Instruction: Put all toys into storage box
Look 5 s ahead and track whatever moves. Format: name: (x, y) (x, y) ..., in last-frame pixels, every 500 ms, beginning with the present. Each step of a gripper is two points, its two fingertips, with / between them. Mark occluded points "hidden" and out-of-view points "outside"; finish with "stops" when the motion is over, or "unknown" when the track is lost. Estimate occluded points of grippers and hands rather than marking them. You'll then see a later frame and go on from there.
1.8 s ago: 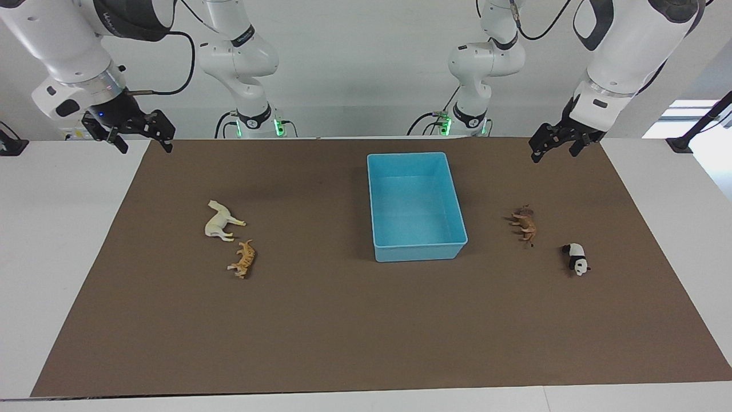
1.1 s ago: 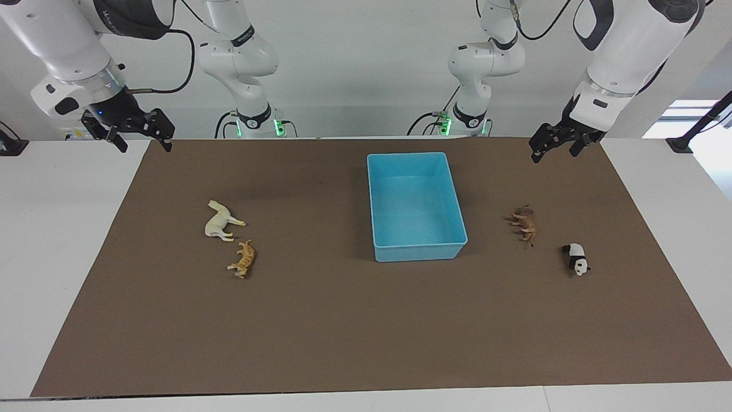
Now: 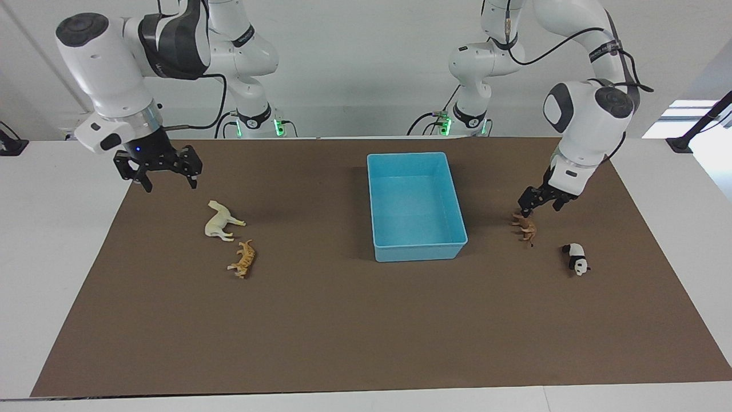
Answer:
cream toy horse: (221, 222) (221, 222) (221, 222) (221, 222) (221, 222) (221, 222) (221, 222) (221, 222) (220, 222) (215, 218) (265, 210)
brown toy lion: (525, 224) (525, 224) (526, 224) (528, 224) (523, 218) (485, 212) (446, 215) (427, 216) stops
robot's left gripper: (527, 215)/(556, 209) (523, 229)/(548, 221) (518, 231)/(542, 224) (522, 233)/(532, 230) (525, 228)/(534, 225) (459, 214)/(469, 208) (424, 206)/(436, 200) (439, 206)/(465, 194) (528, 214)/(558, 207) (561, 239)/(592, 235) (567, 254)/(599, 252)
robot's right gripper: (150, 189)/(192, 186) (179, 215)/(217, 210) (196, 219)/(234, 216) (196, 217)/(232, 217) (202, 217)/(235, 220) (201, 217)/(229, 226) (196, 215)/(222, 227) (201, 217)/(226, 228) (209, 223)/(223, 228) (202, 223)/(216, 227) (235, 213)/(250, 217)

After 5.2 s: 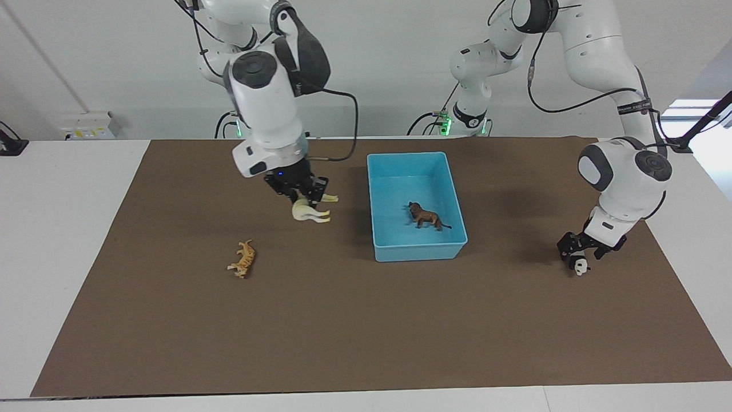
cream toy horse: (309, 205) (401, 198) (404, 228) (401, 233) stops
toy panda: (578, 259) (578, 259) (578, 259) (564, 256) (500, 220) (456, 210) (443, 220) (437, 225) stops
robot's left gripper: (566, 259)/(597, 257) (568, 260)/(593, 259) (569, 260)/(582, 259) (554, 257)/(565, 255) (488, 221)/(499, 216) (433, 206)/(444, 201) (435, 204)/(460, 192) (507, 180)/(536, 172) (530, 166)/(562, 160) (535, 167)/(568, 162) (542, 165)/(576, 161)
robot's right gripper: (297, 205)/(313, 209) (392, 198)/(407, 202) (398, 209)/(421, 216) (338, 219)/(371, 229) (259, 230)/(289, 244) (235, 236)/(259, 252) (224, 239)/(247, 252) (226, 249)/(252, 260) (227, 252)/(252, 263) (229, 255)/(250, 264) (236, 261)/(244, 264)

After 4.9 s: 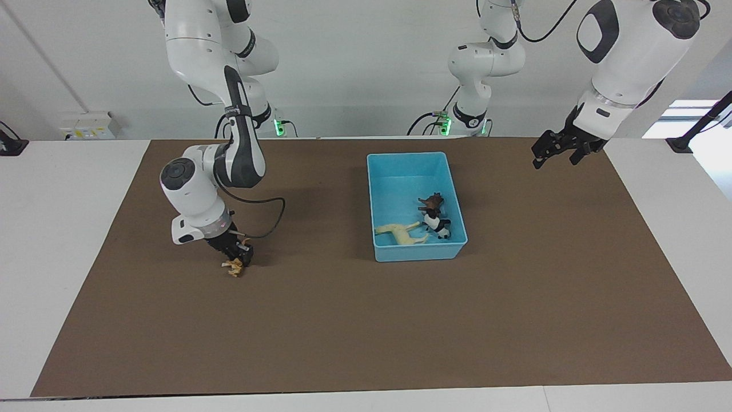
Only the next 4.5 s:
orange toy tiger: (239, 259) (237, 255) (282, 229) (392, 196) (412, 213) (419, 229) stops
robot's right gripper: (233, 259)/(247, 265) (236, 257)/(245, 260) (276, 231)/(287, 235) (396, 196)/(407, 198) (401, 189)/(430, 195) (334, 191)/(371, 196) (206, 179)/(247, 179) (142, 158)/(182, 157) (155, 168)/(194, 167) (153, 171)/(192, 171)

